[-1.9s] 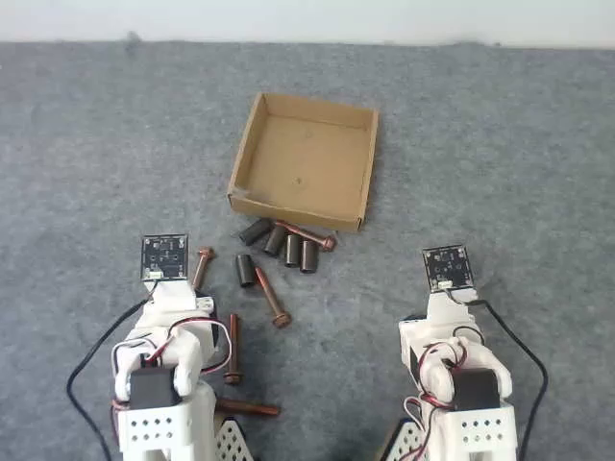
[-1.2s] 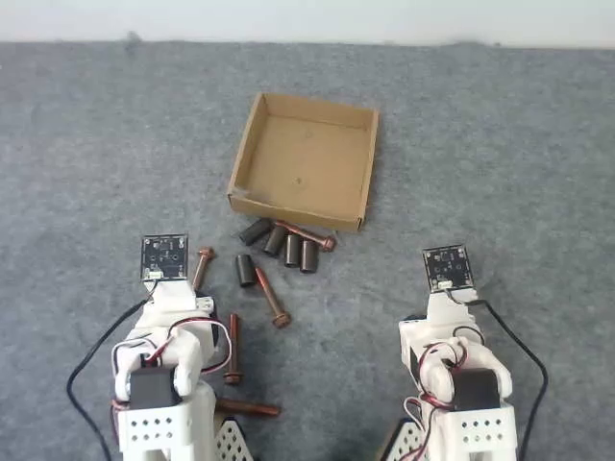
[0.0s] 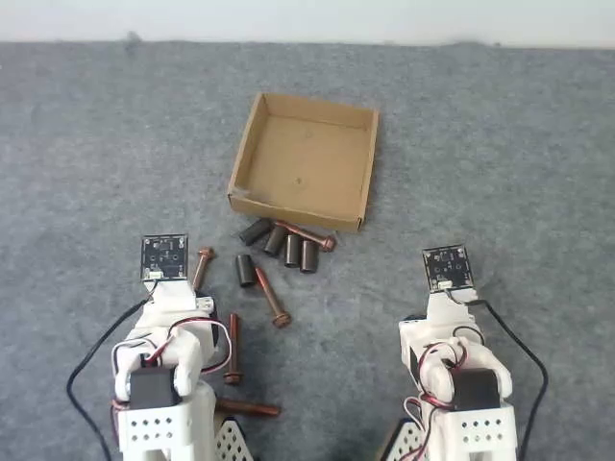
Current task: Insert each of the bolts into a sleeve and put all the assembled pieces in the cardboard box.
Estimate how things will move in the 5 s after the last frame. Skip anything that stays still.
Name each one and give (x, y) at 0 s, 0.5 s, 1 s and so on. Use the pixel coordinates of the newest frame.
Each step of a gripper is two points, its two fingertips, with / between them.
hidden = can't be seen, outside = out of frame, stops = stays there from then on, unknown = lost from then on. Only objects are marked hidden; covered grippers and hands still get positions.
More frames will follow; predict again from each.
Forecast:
left gripper: (199, 305)/(189, 305) (184, 249)/(176, 249) (130, 260)/(121, 263) (122, 261)/(113, 265) (122, 272)/(114, 278) (118, 275)/(111, 281) (116, 277)/(108, 282) stops
right gripper: (413, 317)/(423, 316) (413, 317)/(423, 316) (417, 303)/(427, 303) (400, 273)/(409, 272) (389, 276)/(398, 274) (360, 289)/(368, 285) (329, 308)/(336, 301) (296, 334)/(303, 325) (265, 387)/(271, 371) (255, 421)/(257, 399) (252, 419)/(254, 398)

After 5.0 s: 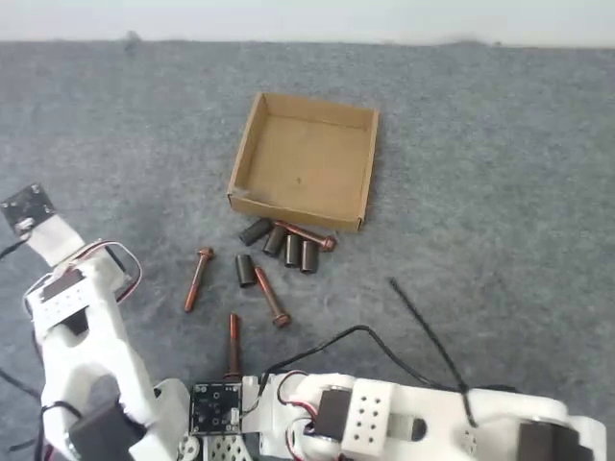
copper bolt: hidden hidden hidden (303, 340) (352, 300) hidden hidden hidden hidden (447, 286) (447, 286)
copper bolt: (234, 350) (234, 350) (239, 341) (261, 306) stops
copper bolt: (273, 298) (273, 298) (273, 296) (276, 288) (280, 281) stops
right gripper: (252, 419)/(254, 398) (250, 413)/(252, 401) (256, 395)/(259, 384) (292, 338)/(299, 329) (343, 293)/(351, 285) (378, 289)/(389, 282) (414, 284)/(426, 280) (397, 307)/(408, 301) (345, 347)/(352, 339) (292, 388)/(297, 377) (267, 413)/(270, 400)

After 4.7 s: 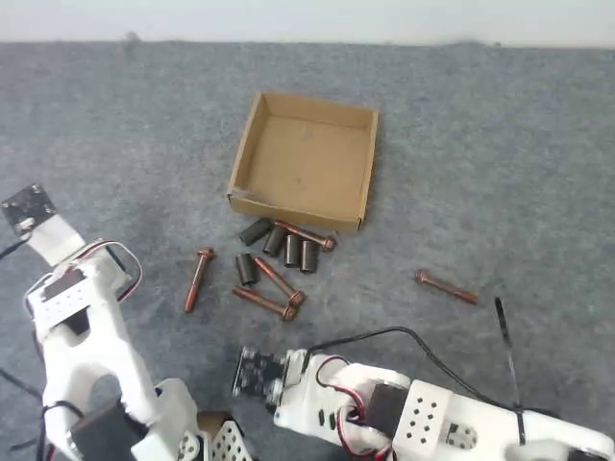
right gripper: (271, 404)/(275, 392) (264, 418)/(267, 406) (258, 432)/(258, 421) (258, 430)/(259, 420) (316, 330)/(324, 321) (321, 312)/(332, 302) (325, 294)/(340, 284) (319, 283)/(336, 273) (310, 274)/(328, 264) (302, 266)/(321, 254) (300, 263)/(319, 252)

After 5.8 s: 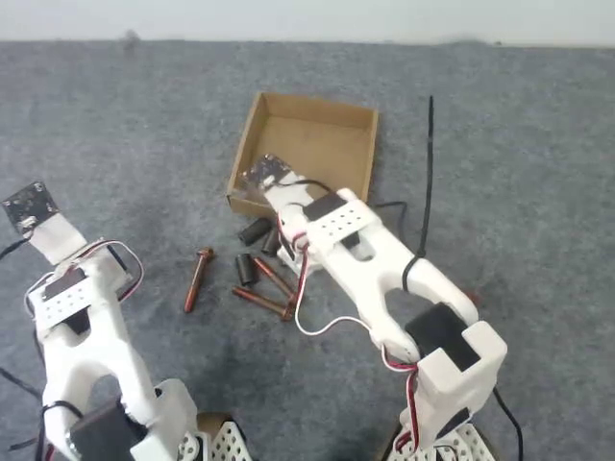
left gripper: (115, 276)/(108, 281) (116, 275)/(109, 281) (117, 275)/(110, 281) (131, 271)/(123, 276) (197, 253)/(187, 255) (294, 257)/(282, 255) (397, 287)/(383, 280) (423, 297)/(403, 286) (433, 287)/(407, 283) (441, 276)/(410, 281) (443, 269)/(410, 279)
right gripper: (300, 261)/(316, 252) (322, 263)/(338, 255) (344, 265)/(361, 258) (376, 269)/(392, 264) (442, 283)/(458, 284) (485, 294)/(501, 298) (490, 298)/(506, 302) stops

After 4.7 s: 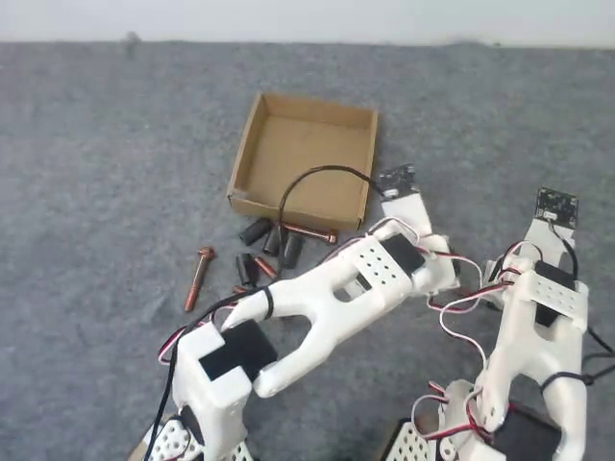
copper bolt: (447, 286) (447, 286) (442, 286) (431, 288) (406, 287) (358, 277) (354, 280) (353, 281) (357, 285) (366, 289) (369, 289)
left gripper: (443, 271)/(411, 279) (443, 267)/(409, 279) (438, 273)/(413, 281) (431, 273)/(416, 278) (409, 270)/(398, 271) (365, 260)/(354, 257) (363, 264)/(349, 260) (364, 264)/(346, 259) (367, 268)/(344, 261) (374, 276)/(351, 269) (380, 287)/(359, 280)

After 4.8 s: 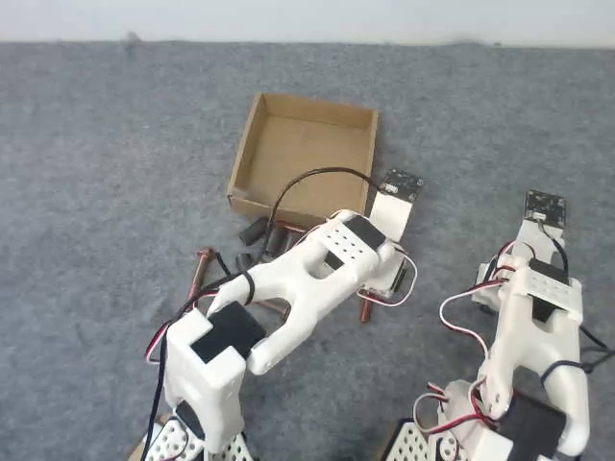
copper bolt: (369, 289) (369, 289) (373, 287) (374, 287) (357, 280) (338, 269) (284, 252) (215, 269) (198, 274) stops
dark metal sleeve: hidden hidden hidden hidden hidden hidden hidden hidden (442, 166) (442, 151) (443, 133)
left gripper: (381, 287)/(358, 280) (380, 286)/(359, 280) (381, 282)/(368, 279) (381, 281)/(370, 279) (366, 274)/(356, 270) (347, 263)/(337, 259) (290, 247)/(279, 246) (220, 261)/(209, 263) (203, 266)/(191, 268) stops
right gripper: (482, 302)/(499, 304) (482, 302)/(499, 304) (482, 302)/(499, 304) (482, 302)/(499, 304) (482, 302)/(499, 304) (482, 302)/(499, 304) (480, 299)/(497, 302) (466, 262)/(482, 263) (439, 183)/(455, 182) (434, 151)/(451, 149) (434, 132)/(452, 131)

